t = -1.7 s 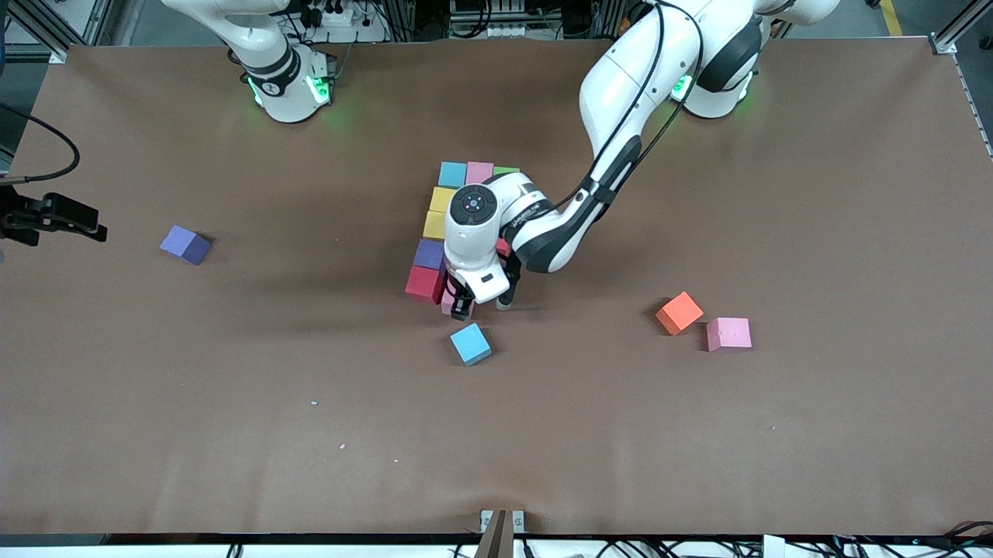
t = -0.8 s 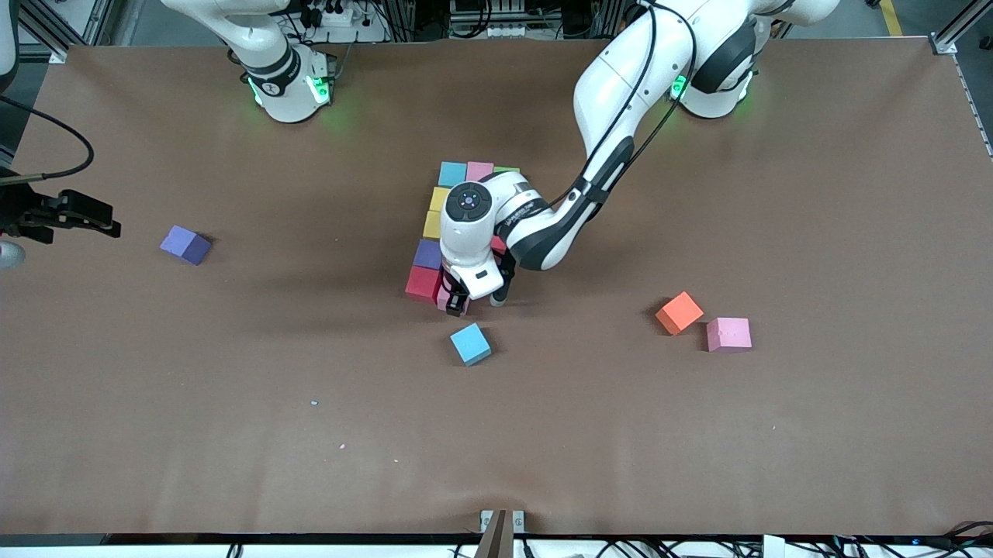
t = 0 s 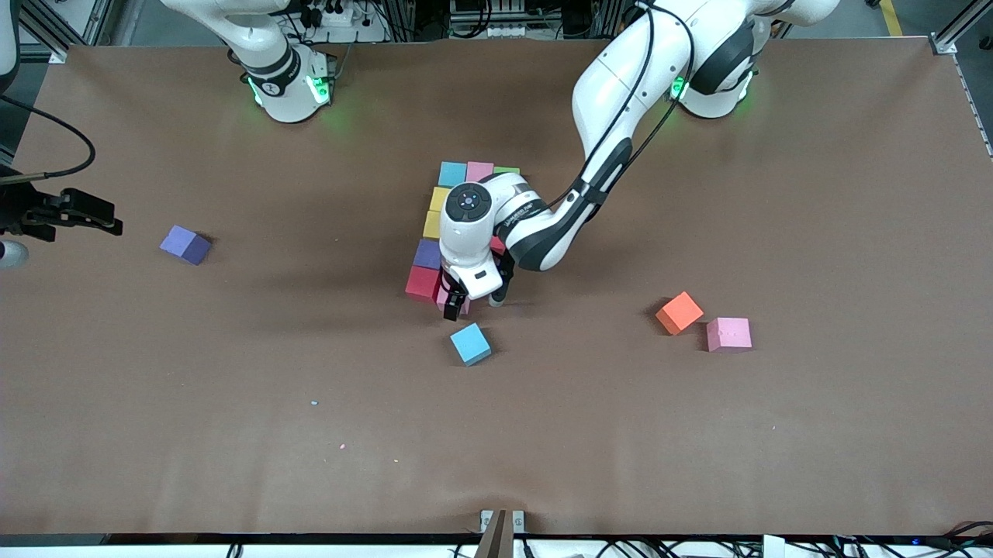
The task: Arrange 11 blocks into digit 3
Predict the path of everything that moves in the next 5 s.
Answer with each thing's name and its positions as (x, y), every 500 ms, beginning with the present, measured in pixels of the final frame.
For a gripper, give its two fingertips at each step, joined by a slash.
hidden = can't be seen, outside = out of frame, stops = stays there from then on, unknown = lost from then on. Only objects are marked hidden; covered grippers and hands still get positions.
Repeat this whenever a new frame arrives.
robot's left gripper: (454, 316)/(465, 281) (452, 315)/(463, 280) (464, 321)/(474, 284) (492, 342)/(494, 301) (500, 348)/(490, 308) (489, 355)/(474, 316) stops

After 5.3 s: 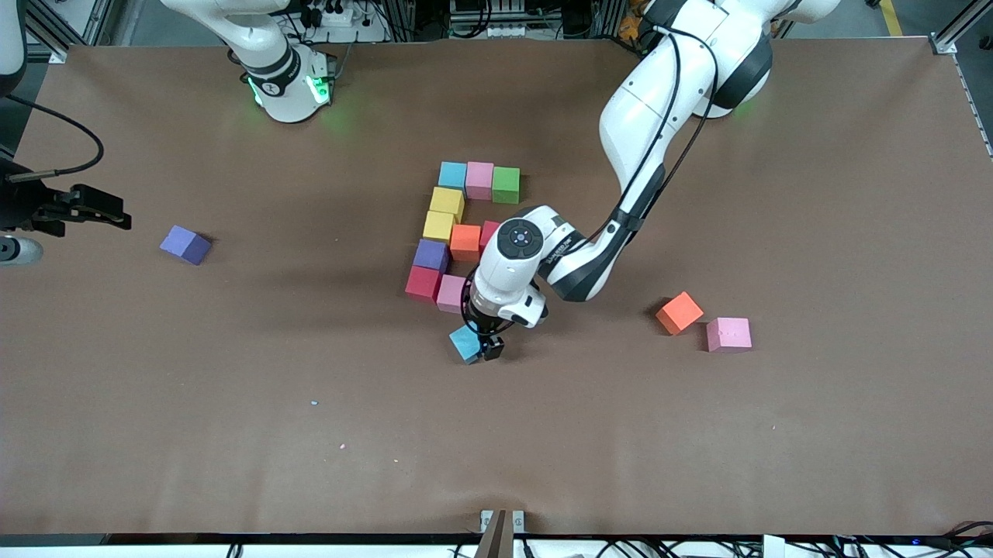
light blue cube: (469, 343) (469, 343) (469, 344) (469, 346) (469, 348) (478, 341) (493, 328) (490, 309) (487, 301) stops
robot's left gripper: (481, 355)/(467, 322) (480, 356)/(468, 326) (480, 357)/(468, 329) (478, 355)/(469, 334) (478, 358)/(470, 337) (487, 352)/(483, 329) (498, 337)/(498, 314) (492, 322)/(496, 300) (490, 314)/(495, 293) stops

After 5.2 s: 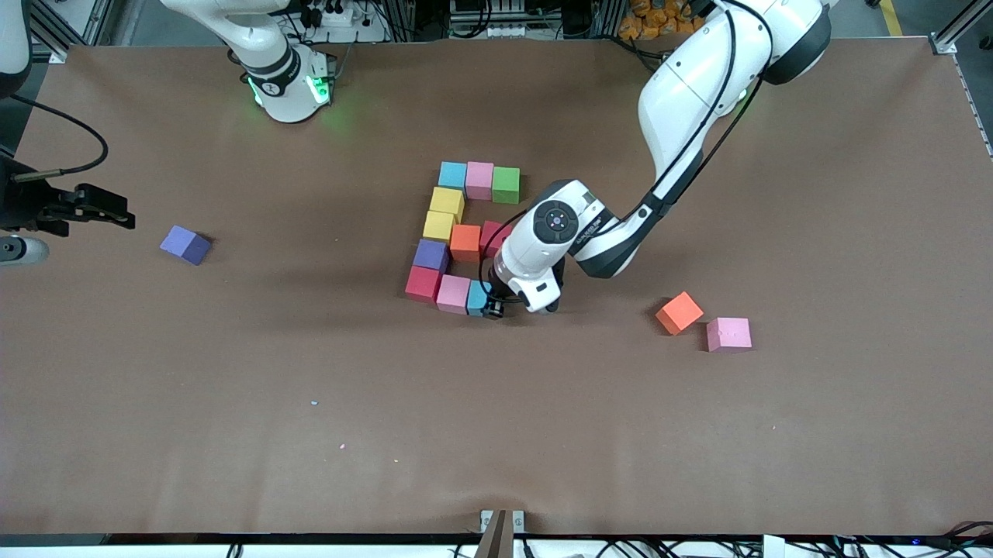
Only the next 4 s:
robot's left gripper: (485, 313)/(490, 288) (487, 323)/(492, 285) (497, 320)/(502, 280) (579, 349)/(580, 304) (628, 339)/(641, 293) (673, 316)/(700, 275) (740, 267)/(782, 235) (784, 235)/(838, 212) (828, 196)/(893, 184)

